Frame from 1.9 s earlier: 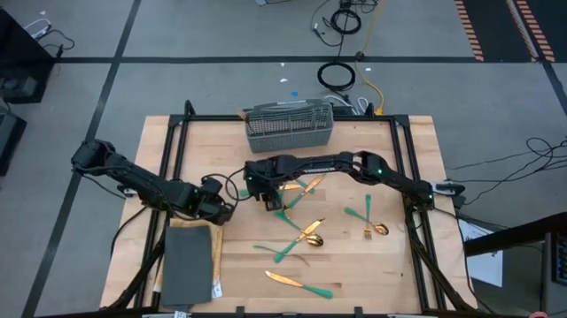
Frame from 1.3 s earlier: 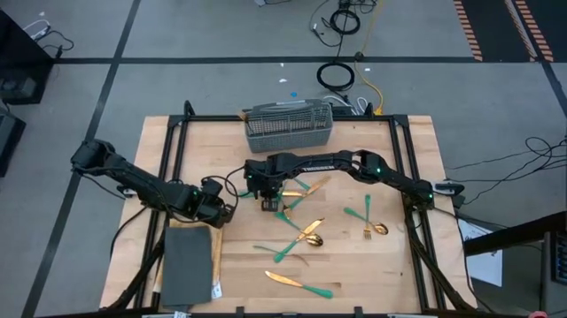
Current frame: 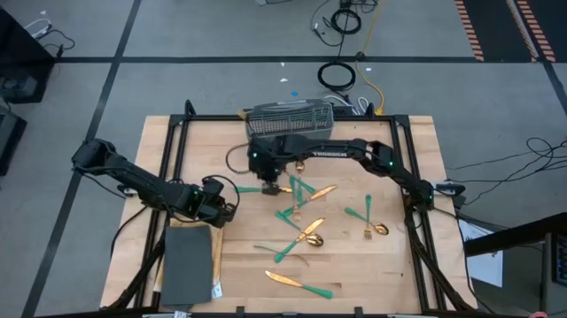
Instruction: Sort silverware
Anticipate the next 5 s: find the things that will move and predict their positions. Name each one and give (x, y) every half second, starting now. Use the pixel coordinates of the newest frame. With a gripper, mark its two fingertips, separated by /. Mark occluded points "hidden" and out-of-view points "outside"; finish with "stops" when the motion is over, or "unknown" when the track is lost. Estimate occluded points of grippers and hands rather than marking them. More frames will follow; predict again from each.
robot's right gripper: (262, 181)/(262, 179) (258, 194)/(257, 183) (260, 196)/(260, 187) (269, 194)/(269, 193) (263, 188)/(263, 188) (256, 180)/(256, 180) (255, 180)/(255, 172) (257, 184)/(257, 175) (269, 187)/(269, 185) (268, 182)/(268, 182) (263, 178)/(264, 178)

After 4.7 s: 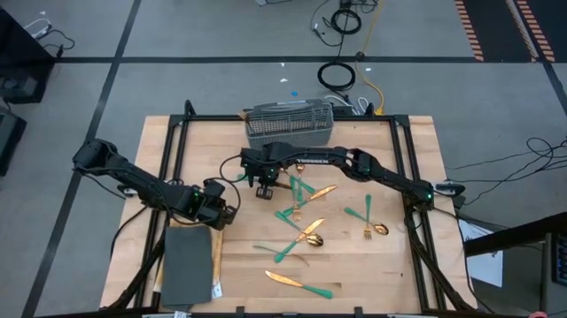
gold spoon with green handle: (368, 222) (368, 222) (368, 222) (368, 222) (368, 222) (367, 222) (365, 224) (355, 217) (334, 164) (328, 102) (336, 102)
robot's right gripper: (267, 181)/(267, 181) (262, 176)/(262, 176) (297, 171)/(300, 166) (299, 172)/(305, 163) (318, 172)/(325, 168) (352, 215)/(358, 209) (360, 223)/(365, 215) (350, 222)/(350, 222) (326, 157)/(326, 157) (327, 94)/(327, 94) (345, 99)/(345, 99)

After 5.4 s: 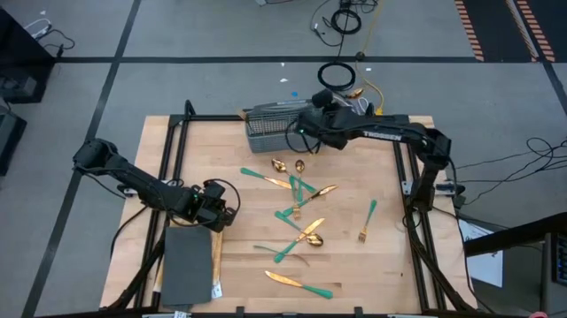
gold spoon with green handle: (343, 102) (343, 106) (343, 111) (339, 105) (336, 102) (335, 101) (335, 103) (333, 103) hidden (322, 116) (322, 116)
robot's left gripper: (225, 202)/(226, 202) (226, 199)/(226, 200) (226, 199)/(226, 199) (226, 198)/(227, 198) (228, 196)/(228, 196) (228, 193)/(229, 193) (228, 192)/(229, 193) (229, 192)/(229, 192) (228, 193)/(229, 193) (232, 198)/(233, 198) (249, 195)/(249, 195)
robot's right gripper: (336, 104)/(336, 104) (340, 113)/(340, 113) (343, 119)/(343, 119) (334, 108)/(334, 108) (336, 105)/(336, 105) (332, 104)/(332, 104) (333, 106)/(333, 106) (331, 109)/(330, 109) (332, 106)/(326, 101) (357, 105)/(363, 97) (314, 207)/(318, 200)

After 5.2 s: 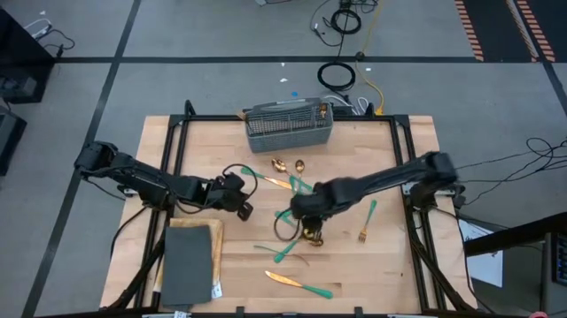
gold spoon with green handle: (300, 231) (303, 228) (305, 226) (307, 223) (321, 181) (335, 139) (348, 96) (347, 101) (346, 105) (342, 107) (340, 111)
robot's left gripper: (249, 197)/(250, 197) (248, 202)/(248, 202) (246, 202)/(246, 202) (245, 200)/(245, 200) (250, 196)/(251, 196) (245, 155)/(246, 156) (235, 149)/(235, 149) (236, 153)/(236, 153) (236, 155)/(237, 155) (242, 158)/(242, 159) (242, 159)/(243, 159)
robot's right gripper: (307, 224)/(309, 217) (299, 229)/(302, 217) (301, 231)/(304, 223) (306, 219)/(306, 219) (327, 135)/(327, 135) (352, 83)/(352, 83) (347, 94)/(347, 94) (347, 100)/(347, 100) (346, 100)/(346, 100) (340, 92)/(340, 92) (340, 114)/(340, 114)

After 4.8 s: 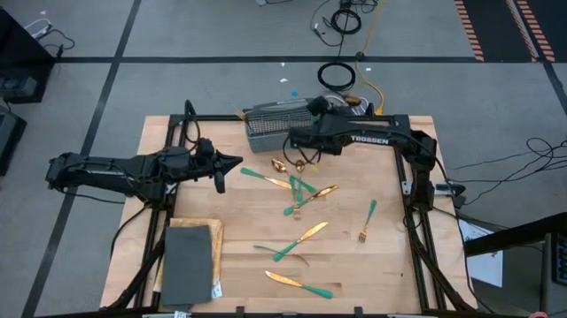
gold spoon with green handle: (339, 109) (339, 108) (338, 102) (339, 98) (335, 102) hidden hidden hidden (325, 110) stops
robot's left gripper: (242, 159)/(243, 159) (242, 159)/(243, 159) (242, 160)/(243, 160) (242, 161)/(242, 162) (242, 162)/(242, 162) (242, 164)/(242, 164) (247, 165)/(247, 165) (267, 155)/(267, 155) (262, 143)/(262, 144) (259, 132)/(259, 132) (274, 159)/(274, 159)
robot's right gripper: (338, 108)/(338, 108) (337, 110)/(337, 110) (336, 103)/(336, 103) (338, 98)/(338, 98) (334, 104)/(334, 104) (337, 108)/(331, 102) (339, 101)/(336, 93) (347, 98)/(349, 89) (336, 126)/(339, 116) (329, 143)/(333, 134) (320, 168)/(325, 159)

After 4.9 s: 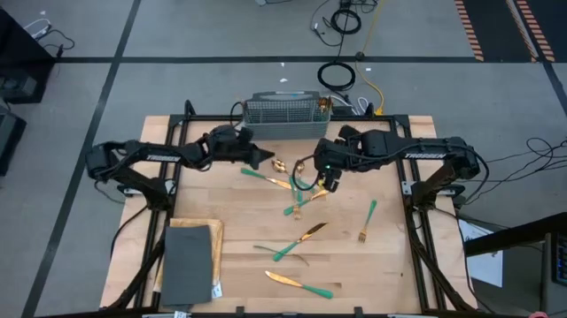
gold fork with green handle: (295, 198) (295, 198) (295, 198) hidden hidden hidden (285, 132) (275, 92) (271, 91) (267, 99) hidden
robot's left gripper: (274, 154)/(274, 154) (248, 160)/(247, 160) (233, 160)/(233, 160) (234, 163)/(234, 163) (234, 163)/(234, 163) (232, 162)/(231, 162) (207, 153)/(207, 153) (194, 147)/(194, 147) stops
robot's right gripper: (323, 164)/(328, 154) (298, 204)/(303, 196) (292, 203)/(301, 194) (289, 202)/(297, 194) (297, 205)/(298, 204) (300, 193)/(300, 193) (300, 110)/(300, 110) (270, 90)/(270, 90) (270, 87)/(270, 87) (267, 98)/(267, 98) (268, 96)/(268, 96)

